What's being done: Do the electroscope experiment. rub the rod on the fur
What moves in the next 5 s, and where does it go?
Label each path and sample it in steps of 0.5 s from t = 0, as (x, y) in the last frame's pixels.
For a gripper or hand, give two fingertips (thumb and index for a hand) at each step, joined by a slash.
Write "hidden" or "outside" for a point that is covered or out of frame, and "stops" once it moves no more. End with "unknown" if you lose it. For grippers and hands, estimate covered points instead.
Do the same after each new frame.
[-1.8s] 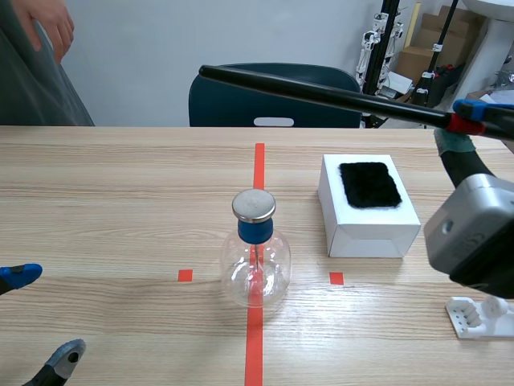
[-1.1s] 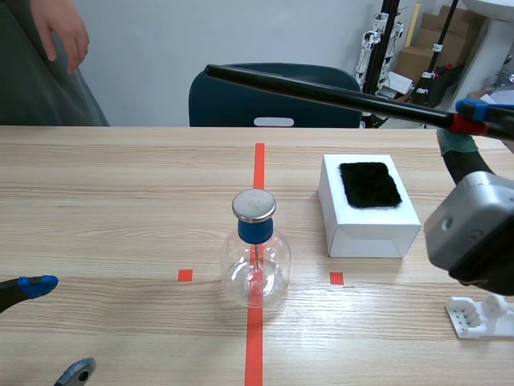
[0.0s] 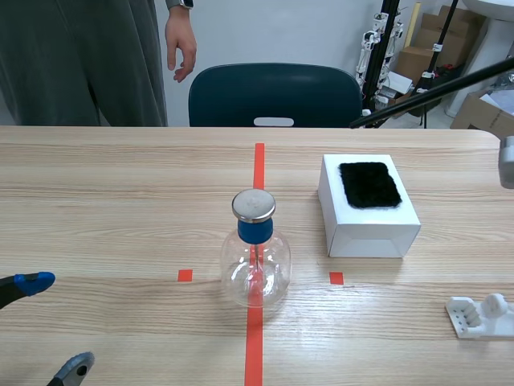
black rubber rod: (444, 89) (428, 98) (432, 134) (434, 153) (433, 152) (445, 156) (447, 161) (444, 159) stops
human hand: (171, 68)/(177, 81) (170, 70)/(177, 83) (182, 69)/(186, 80) (186, 70)/(189, 81) (185, 71)/(188, 83) (186, 71)/(189, 81) (187, 70)/(190, 80) (187, 71)/(190, 81) (183, 73)/(187, 84) (180, 74)/(184, 86) (153, 76)/(160, 88)
robot's right gripper: outside (495, 65)/(494, 57) (498, 112)/(497, 105) (496, 128)/(494, 121) (505, 121)/(503, 113) (509, 134)/(507, 126) (512, 143)/(509, 135) (505, 139)/(503, 132) (506, 134)/(505, 126) (492, 143)/(491, 135) (487, 148)/(485, 140)

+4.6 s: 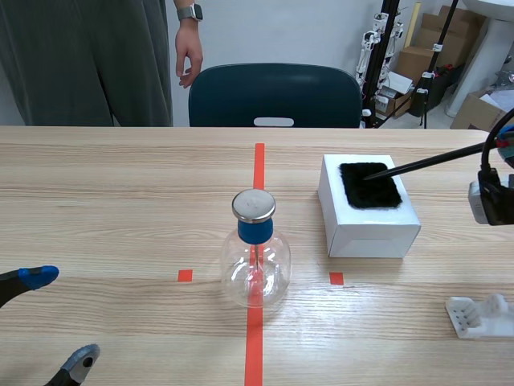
black rubber rod: (438, 159) (441, 159) (443, 159) (445, 159) (447, 165) (450, 170) (455, 173) (455, 186) (458, 177) (455, 177) (451, 166)
human hand: (179, 75)/(184, 87) (146, 76)/(154, 88) (113, 78)/(123, 90) (83, 74)/(95, 86) (63, 52)/(78, 63) (43, 30)/(60, 39) (31, 40)/(50, 52) (29, 43)/(48, 54) (25, 47)/(44, 59) (23, 49)/(42, 61) (22, 50)/(41, 63)
robot's right gripper: (500, 142)/(499, 134) (496, 143)/(494, 135) (497, 144)/(496, 136) (494, 147)/(493, 139) (506, 144)/(506, 135) (512, 161)/(512, 153) outside outside outside outside outside

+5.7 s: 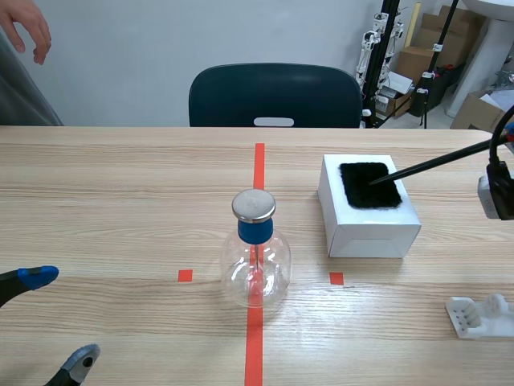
black rubber rod: (448, 157) (446, 153) (450, 152) (446, 156) (440, 120) (435, 58) (382, 176) (364, 214) (365, 211) stops
robot's right gripper: (512, 137)/(510, 129) (506, 131)/(504, 123) (495, 137)/(493, 129) (503, 133)/(500, 125) (490, 145)/(491, 136) (504, 83)/(512, 70) (492, 191)/(503, 178) (482, 211)/(493, 199) stops

